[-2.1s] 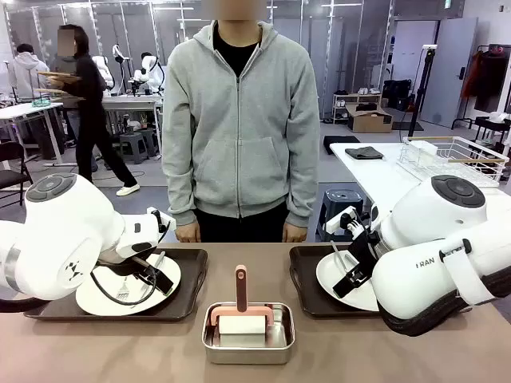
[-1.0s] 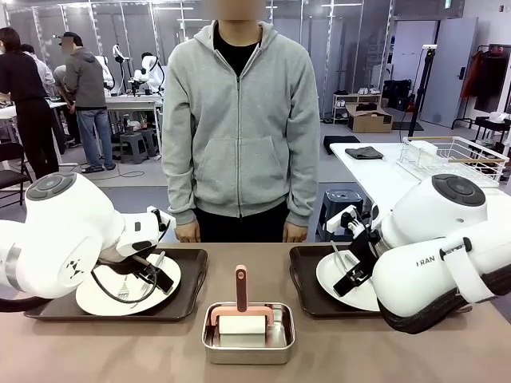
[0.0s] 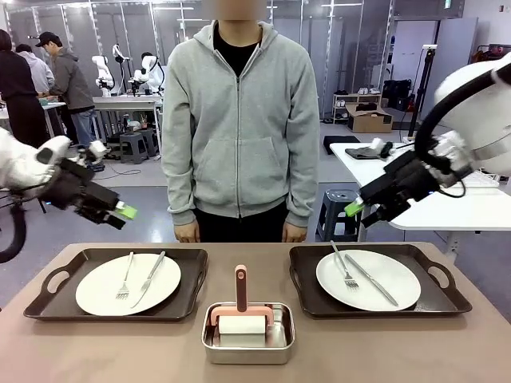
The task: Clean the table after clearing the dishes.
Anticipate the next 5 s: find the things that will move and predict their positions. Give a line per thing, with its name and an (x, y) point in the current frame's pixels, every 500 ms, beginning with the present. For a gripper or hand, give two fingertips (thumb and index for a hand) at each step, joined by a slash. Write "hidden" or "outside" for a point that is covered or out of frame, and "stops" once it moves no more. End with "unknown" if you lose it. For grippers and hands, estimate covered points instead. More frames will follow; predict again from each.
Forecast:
dark brown tray: (119, 285) (119, 285) (119, 285) (119, 285) (119, 285) (119, 285) (119, 285) (121, 282) (198, 247) (294, 203) (364, 173)
white plate: (129, 284) (129, 284) (129, 284) (129, 284) (129, 284) (129, 284) (129, 284) (130, 282) (205, 245) (297, 200) (360, 170)
silver fork: (126, 278) (126, 278) (126, 278) (126, 278) (126, 278) (126, 278) (126, 278) (128, 275) (201, 241) (291, 200) (351, 170)
silver table knife: (148, 280) (148, 280) (148, 280) (148, 280) (148, 280) (148, 280) (148, 280) (150, 278) (217, 242) (301, 198) (355, 168)
hand on the left: (198, 242)/(192, 247) (198, 242)/(192, 247) (198, 242)/(192, 247) (190, 240)/(184, 245) (180, 239)/(173, 243) (169, 237)/(163, 242) (103, 242)/(94, 246) (85, 255)/(72, 255) (163, 235)/(152, 237) (263, 207)/(255, 211) (348, 187)/(342, 193)
hand on the right: (283, 241)/(289, 247) (283, 241)/(289, 247) (283, 241)/(289, 247) (277, 237)/(282, 243) (269, 231)/(273, 238) (260, 226)/(263, 233) (221, 246)/(222, 256) (205, 254)/(211, 261) (245, 224)/(253, 228) (297, 186)/(306, 186) (331, 160)/(339, 159)
robot's left gripper: (133, 217)/(124, 226) (56, 208)/(60, 230) outside outside outside outside outside outside outside outside outside
robot's right gripper: (364, 226)/(350, 212) (426, 224)/(426, 194) (504, 241)/(507, 207) outside stops

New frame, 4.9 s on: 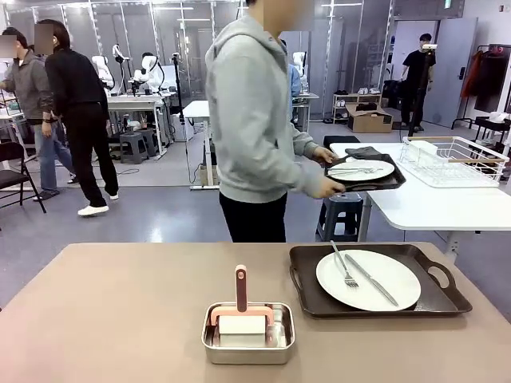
dark brown tray: (363, 173) (368, 173) (378, 175) (386, 174) stops
white plate: (361, 170) (359, 169) (372, 172) (381, 171) stops
silver fork: (351, 171) (349, 169) (364, 171) (374, 171) (374, 169) (374, 165) hidden hidden hidden hidden (423, 123)
silver table knife: (356, 168) (352, 168) (366, 169) (377, 169) stops
gray cloth: (364, 152) (364, 152) (364, 152) (364, 152) (364, 152) hidden hidden (378, 127) (375, 126) (369, 126) hidden
hand on the left: (343, 188)/(336, 194) (369, 184)/(363, 191) (376, 184)/(372, 191) (380, 178)/(379, 184) (386, 171)/(386, 177) (384, 165)/(380, 170) (383, 149)/(379, 154) (383, 128)/(381, 132) (381, 126)/(378, 131) outside (422, 126)/(423, 131)
hand on the right: (331, 160)/(339, 159) outside outside outside (357, 148)/(363, 147) outside outside outside outside outside outside
robot's left gripper: outside (16, 185)/(15, 188) (105, 226)/(108, 211) (134, 267)/(142, 246) (134, 266)/(142, 245) (161, 277)/(172, 253) (196, 281)/(208, 257) (225, 292)/(234, 268) (239, 299)/(245, 276) (239, 304)/(243, 283) (242, 303)/(244, 292)

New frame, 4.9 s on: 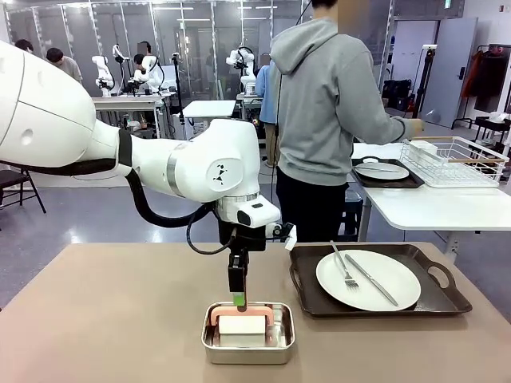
white plate: (381, 171) (381, 171) (381, 171) (381, 171) (381, 171) (381, 171) (381, 171) (381, 171) (381, 171) (381, 171) (371, 162)
silver fork: (423, 119) (422, 137) (420, 145) stops
silver table knife: (377, 169) (377, 169) (377, 169) (381, 164) hidden hidden hidden (395, 111) (407, 129) (416, 142) (417, 144)
pink lint roller: (242, 310) (241, 311) (241, 309) (207, 267) (177, 251) (173, 251) (173, 253) (168, 266) (167, 278) (161, 287) (143, 290)
hand on the left: (422, 123)/(422, 128) (426, 136)/(427, 144) (382, 161)/(378, 168) (377, 162)/(373, 167) (374, 137)/(372, 143) (371, 129)/(370, 134) (380, 118)/(381, 125) (391, 115)/(393, 121) (406, 126)/(410, 132) (405, 151)/(406, 157) (390, 163)/(388, 170)
robot's left gripper: (241, 304)/(244, 291) (244, 298)/(245, 294) (244, 295)/(244, 294) (215, 251)/(214, 246) (171, 226)/(165, 225) (171, 230)/(164, 229) (169, 229)/(162, 229) (161, 248)/(154, 251) (160, 257)/(155, 261) (150, 273)/(145, 276) (134, 276)/(129, 280)

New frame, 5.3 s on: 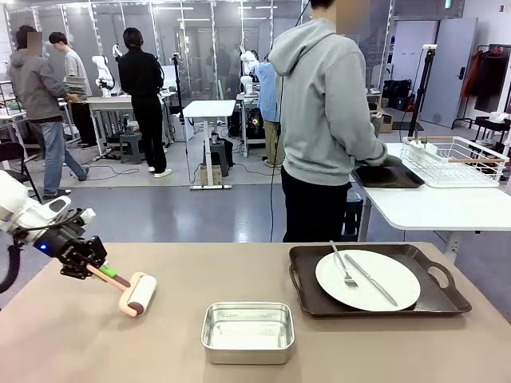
white plate: (362, 154) (373, 148) (376, 145) (387, 142) (389, 133) (379, 132) (420, 128) (461, 124) (470, 137) (470, 147) (469, 148)
pink lint roller: (129, 290) (86, 290) (45, 291) (12, 285) (10, 260) (11, 268) (12, 267) (13, 266) (80, 252) (163, 255) (218, 277)
gray cloth: (374, 125) (372, 141) (377, 132) (370, 133) (377, 123) (375, 134) hidden hidden hidden hidden (368, 138)
hand on the left: (385, 156)/(383, 164) (378, 143)/(375, 151) (376, 140)/(375, 147) (384, 136)/(387, 145) (387, 126)/(390, 136) (378, 124)/(382, 132) (420, 121)/(424, 127) (463, 119)/(467, 122) (478, 129)/(486, 126) (468, 151)/(474, 151) (400, 189)/(397, 196)
hand on the right: (374, 121)/(381, 117) outside (373, 125)/(382, 122) outside outside outside outside outside outside outside (364, 133)/(371, 132)
robot's left gripper: (114, 276)/(109, 280) (72, 275)/(66, 278) (27, 273)/(19, 275) (13, 270)/(4, 270) (3, 236)/outside (7, 249)/outside (7, 247)/outside (7, 247)/outside (62, 226)/(55, 222) (161, 241)/(160, 234) (221, 266)/(223, 258)

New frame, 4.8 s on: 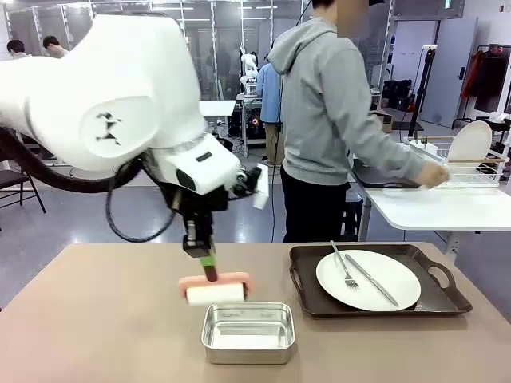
pink lint roller: (213, 276) (224, 278) (231, 290) (237, 301) (241, 308) stops
gray cloth: (371, 128) (363, 154) stops
hand on the left: (444, 174)/(443, 182) (334, 211)/(327, 216) (329, 210)/(322, 214) (324, 208)/(316, 211) (299, 212)/(292, 215) (245, 223)/(240, 227) (206, 225)/(203, 230) (211, 230)/(208, 235) (226, 238)/(222, 243) (217, 239)/(212, 243) (195, 240)/(190, 245)
hand on the right: (373, 124)/(380, 122) (350, 146)/(359, 147) outside outside outside (287, 213)/(291, 219) (291, 217)/(297, 224) (296, 232)/(302, 237) (312, 240)/(318, 245) (304, 241)/(310, 247) (280, 241)/(286, 247)
robot's left gripper: (207, 262)/(209, 253) (222, 265)/(224, 257) (226, 278)/(228, 270) (240, 289)/(242, 282) (241, 294)/(243, 287) (244, 294)/(246, 288) (242, 294)/(246, 278) (245, 290)/(250, 269) (243, 283)/(248, 260) stops

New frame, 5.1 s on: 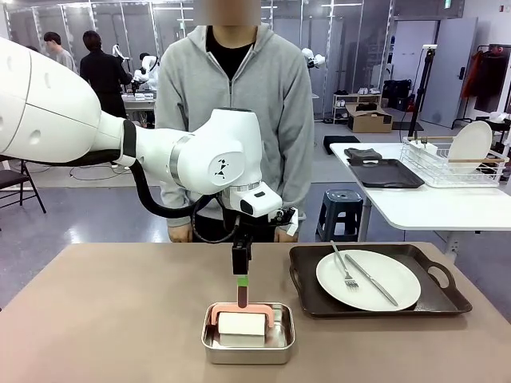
dark brown tray: (377, 281) (377, 281) (377, 281) (377, 281) (377, 281) (377, 281) (377, 281) (377, 281) (359, 267) (340, 252) (326, 241)
white plate: (368, 280) (368, 280) (368, 280) (368, 280) (368, 280) (368, 280) (368, 280) (368, 280) (354, 265) (340, 250) (328, 238)
silver fork: (344, 266) (344, 266) (344, 266) (344, 266) (344, 266) (344, 266) (344, 266) (344, 266) (331, 255) (318, 244) (307, 235)
silver table knife: (371, 280) (371, 280) (371, 280) (371, 280) (371, 280) (371, 280) (371, 280) (371, 280) (356, 264) (341, 249) (329, 236)
hand on the left: (191, 240)/(186, 246) (187, 240)/(181, 246) (191, 240)/(186, 246) (197, 240)/(191, 246) (200, 241)/(195, 246) (205, 240)/(199, 246) (218, 240)/(212, 246) (266, 235)/(264, 243) (266, 238)/(268, 248) (266, 241)/(272, 252) (266, 243)/(275, 256)
hand on the right: (275, 241)/(281, 247) (270, 241)/(276, 247) (275, 241)/(281, 247) (282, 241)/(287, 247) (285, 241)/(290, 247) (288, 241)/(294, 247) (299, 241)/(305, 247) (402, 231)/(414, 228) (372, 223)/(383, 221) (343, 215)/(351, 213) (319, 208)/(327, 207)
robot's left gripper: (244, 285)/(249, 261) (245, 278)/(248, 255) (210, 221)/(197, 217) (106, 203)/(98, 221) (2, 215)/(5, 244) outside stops

